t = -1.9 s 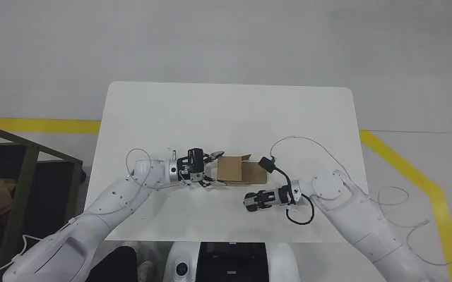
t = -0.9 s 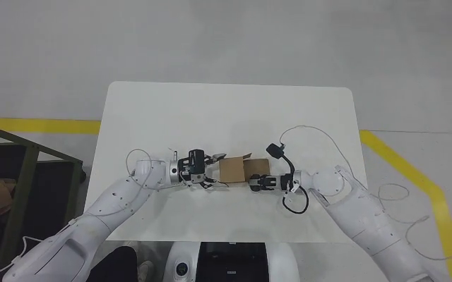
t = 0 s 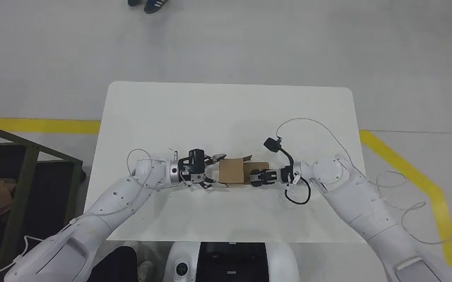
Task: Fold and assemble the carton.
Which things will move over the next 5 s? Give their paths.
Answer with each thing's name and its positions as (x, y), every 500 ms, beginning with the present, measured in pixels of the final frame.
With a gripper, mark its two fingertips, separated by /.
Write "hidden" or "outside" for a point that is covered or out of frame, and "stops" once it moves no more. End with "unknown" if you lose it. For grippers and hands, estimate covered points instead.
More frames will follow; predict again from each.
brown cardboard carton: (241, 172) (240, 172) (240, 176) (241, 176) (241, 177) (241, 178) stops
robot's right gripper: (248, 179)/(248, 179) (251, 170)/(252, 170) (249, 179)/(249, 179) (244, 175)/(244, 175) (243, 173)/(243, 173) (237, 174)/(238, 174) (239, 175)/(240, 175) (258, 173)/(258, 173) (263, 163)/(263, 164) (252, 168)/(252, 168) (247, 170)/(247, 170)

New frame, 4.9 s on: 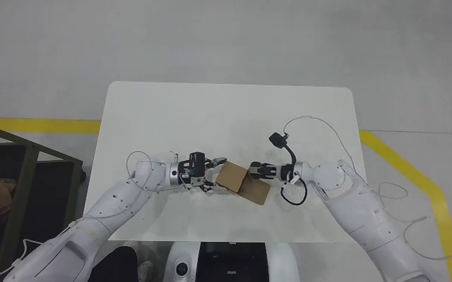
robot's left gripper: (226, 159)/(227, 192) (220, 153)/(222, 193) (212, 151)/(215, 193) (210, 150)/(213, 192) (213, 159)/(213, 202) (213, 159)/(212, 201) (223, 159)/(224, 201) (225, 162)/(229, 203) (218, 155)/(229, 195) (221, 158)/(230, 198) (223, 158)/(231, 198)
robot's right gripper: (247, 170)/(248, 170) (254, 168)/(254, 168) (255, 179)/(255, 179) (251, 193)/(251, 193) (252, 182)/(252, 182) (249, 170)/(249, 170) (246, 169)/(246, 169) stops

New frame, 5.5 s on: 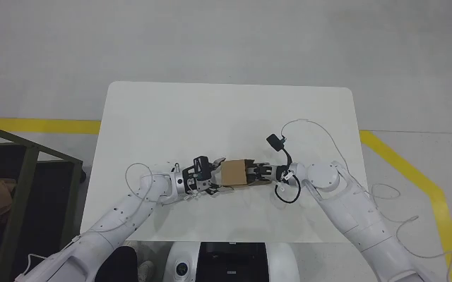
brown cardboard carton: (241, 173) (235, 168) (232, 165) (231, 164) (234, 168) (235, 169) (236, 172) (237, 174) (236, 172) (235, 168) (234, 167)
robot's left gripper: (225, 159)/(233, 190) (222, 155)/(229, 183) (207, 151)/(216, 178) (213, 152)/(222, 180) (218, 155)/(224, 185) (220, 155)/(226, 185) (217, 156)/(223, 186) (220, 163)/(224, 194) (218, 158)/(225, 188) stops
robot's right gripper: (244, 171)/(245, 171) (245, 168)/(246, 168) (247, 168)/(247, 168) (241, 169)/(242, 169) (237, 169)/(237, 169) (229, 170)/(229, 170) (246, 158)/(247, 158) (251, 152)/(252, 152) (239, 159)/(239, 159) (232, 161)/(232, 161) (231, 159)/(232, 159)

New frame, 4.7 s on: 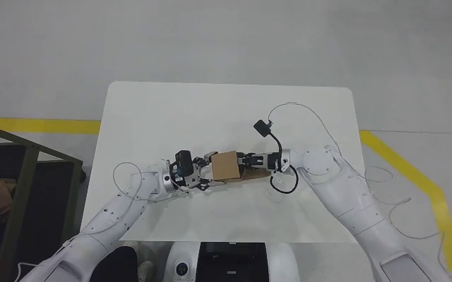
brown cardboard carton: (234, 167) (233, 167) (228, 165) (230, 170) (231, 175) (230, 177) (226, 179) stops
robot's left gripper: (219, 154)/(226, 185) (216, 155)/(223, 183) (208, 154)/(215, 182) (208, 148)/(216, 177) (219, 162)/(222, 192) (220, 164)/(223, 194) (219, 165)/(221, 194) (216, 167)/(218, 195) stops
robot's right gripper: (230, 162)/(230, 162) (238, 157)/(238, 157) (261, 155)/(261, 155) (256, 167)/(256, 168) (251, 165)/(251, 165) (243, 169)/(244, 170) (238, 175)/(240, 176) (237, 178)/(241, 180) (237, 175)/(240, 178) (236, 178)/(238, 180) (235, 179)/(238, 182)

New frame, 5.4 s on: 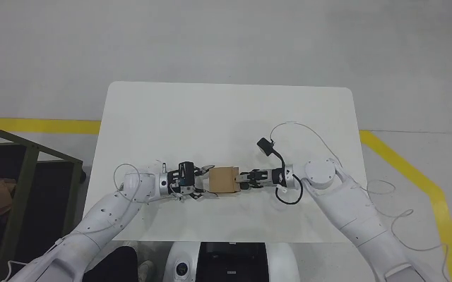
robot's left gripper: (215, 167)/(217, 195) (215, 167)/(217, 196) (216, 167)/(218, 196) (215, 167)/(217, 195) (215, 167)/(218, 196) (216, 168)/(218, 196) (213, 165)/(216, 193) (206, 154)/(212, 196) (178, 127)/(195, 164) (157, 115)/(179, 145) (153, 108)/(175, 136)
robot's right gripper: (235, 179)/(237, 181) (238, 179)/(239, 180) (235, 180)/(236, 181) (233, 179)/(235, 180) (240, 173)/(240, 173) (232, 174)/(232, 174) (235, 176)/(235, 176) (237, 177)/(237, 177) (247, 162)/(247, 162) (273, 135)/(273, 135) (305, 117)/(305, 117)

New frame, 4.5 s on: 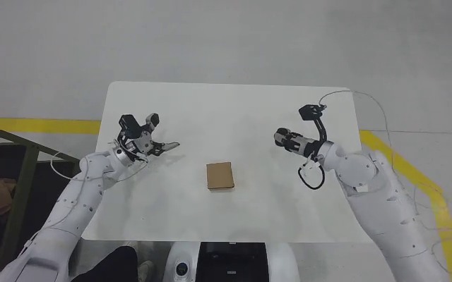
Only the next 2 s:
robot's left gripper: (157, 115)/(179, 145) (153, 108)/(175, 136) (148, 103)/(171, 130) (142, 99)/(167, 126) (142, 99)/(167, 126)
robot's right gripper: (273, 135)/(273, 135) (305, 117)/(305, 117) (313, 117)/(324, 114) (310, 123)/(334, 116) (310, 123)/(334, 116)

